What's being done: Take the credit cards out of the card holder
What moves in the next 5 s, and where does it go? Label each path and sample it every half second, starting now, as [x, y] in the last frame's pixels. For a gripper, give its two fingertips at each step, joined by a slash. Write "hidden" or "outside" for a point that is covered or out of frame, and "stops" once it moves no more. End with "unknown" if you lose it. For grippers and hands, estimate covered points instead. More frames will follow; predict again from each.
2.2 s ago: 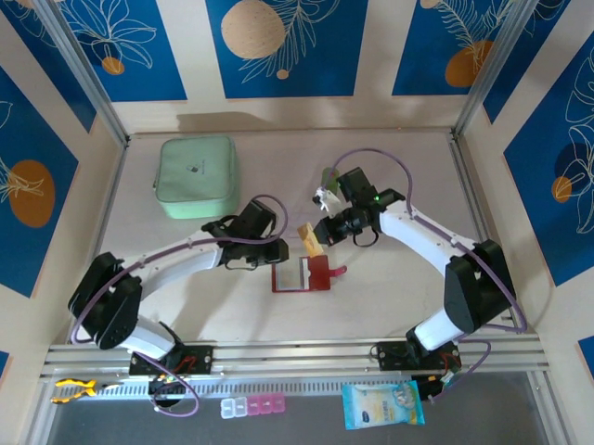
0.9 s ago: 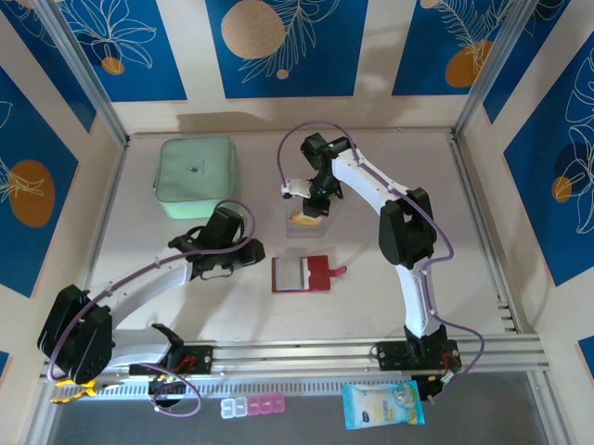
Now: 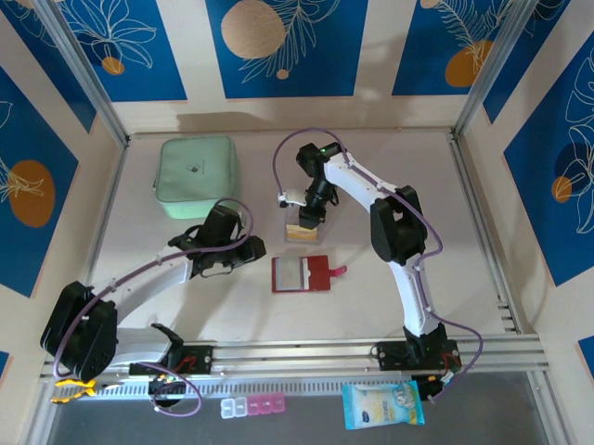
robot's left gripper: [254, 254]/[262, 251] [255, 256]/[264, 252] [261, 258]/[269, 254] [267, 260]/[275, 257] [273, 263]/[278, 261] [277, 270]/[277, 270] [274, 276]/[274, 276] [274, 277]/[274, 277] [274, 277]/[274, 277] [274, 269]/[278, 267] [284, 271]/[290, 269]
robot's right gripper: [305, 229]/[305, 226] [310, 219]/[311, 214] [311, 241]/[312, 240] [314, 237]/[315, 236] [312, 241]/[314, 240] [302, 258]/[304, 258] [287, 267]/[297, 269] [289, 272]/[298, 274] [295, 269]/[304, 272] [297, 271]/[305, 273] [299, 273]/[306, 275]

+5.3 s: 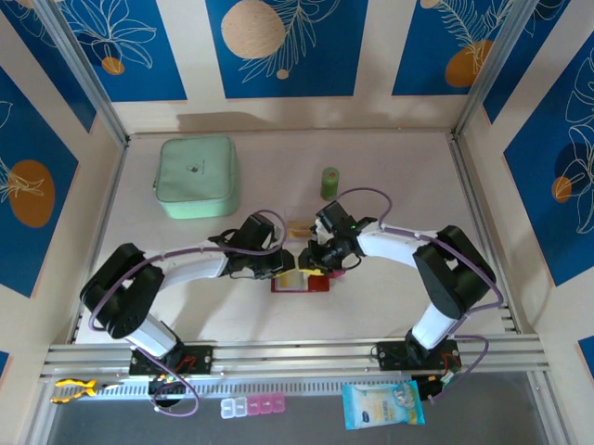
robot's left gripper: [289, 270]/[294, 268] [303, 265]/[308, 264] [315, 263]/[322, 260] [302, 266]/[309, 263] [279, 267]/[284, 265] [275, 273]/[280, 271] [275, 275]/[279, 273] [275, 275]/[279, 273] [275, 275]/[279, 273] [277, 272]/[280, 271] [281, 272]/[281, 272]
robot's right gripper: [301, 268]/[309, 270] [317, 261]/[324, 263] [330, 259]/[336, 262] [322, 263]/[329, 266] [304, 266]/[311, 268] [298, 269]/[305, 271] stops

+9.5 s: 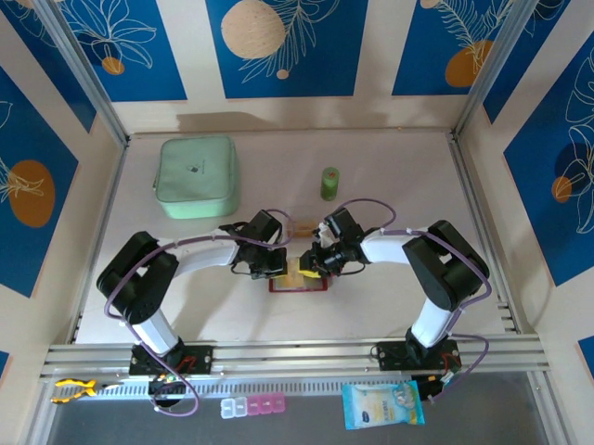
gold credit card: [292, 273] [294, 272] [299, 264] [307, 252] [309, 239] [308, 225] [307, 215] [304, 223] [302, 230] stops
robot's left gripper: [284, 274]/[284, 274] [284, 274]/[284, 274] [284, 274]/[284, 274] [278, 271]/[283, 270] [270, 277]/[278, 275] [272, 278]/[281, 276] [269, 277]/[279, 275] [269, 276]/[277, 274] [275, 277]/[279, 276] [272, 273]/[274, 272] [272, 274]/[272, 274]
robot's right gripper: [299, 270]/[304, 272] [302, 271]/[303, 271] [310, 267]/[310, 267] [315, 256]/[316, 256] [319, 227]/[320, 227] [316, 216]/[317, 215] [311, 213]/[311, 212] [308, 221]/[309, 216] [303, 221]/[306, 218] [301, 254]/[304, 254] [293, 264]/[298, 266]

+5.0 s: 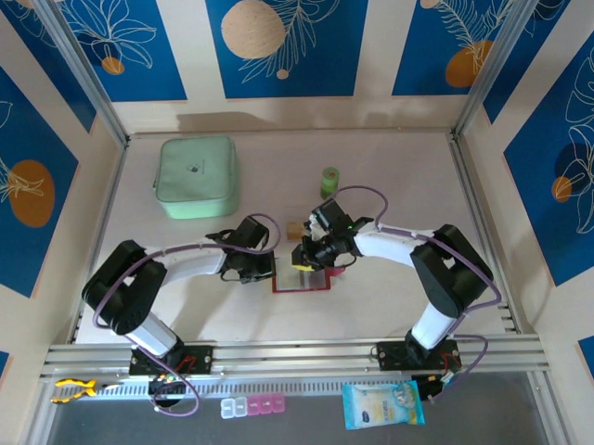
robot's left gripper: [272, 274]/[272, 274] [272, 275]/[272, 275] [272, 275]/[272, 275] [270, 273]/[273, 272] [280, 268]/[288, 264] [286, 271]/[292, 269] [298, 263]/[305, 260] [309, 266]/[320, 262] [294, 263]/[306, 259] [274, 276]/[286, 272] [276, 274]/[284, 271]
robot's right gripper: [293, 264]/[298, 266] [291, 270]/[297, 271] [297, 269]/[303, 270] [300, 270]/[305, 272] [300, 271]/[305, 273] [301, 272]/[306, 273] [310, 260]/[317, 262] [325, 255]/[333, 258] [321, 257]/[328, 260] [306, 269]/[312, 271] [303, 269]/[308, 271]

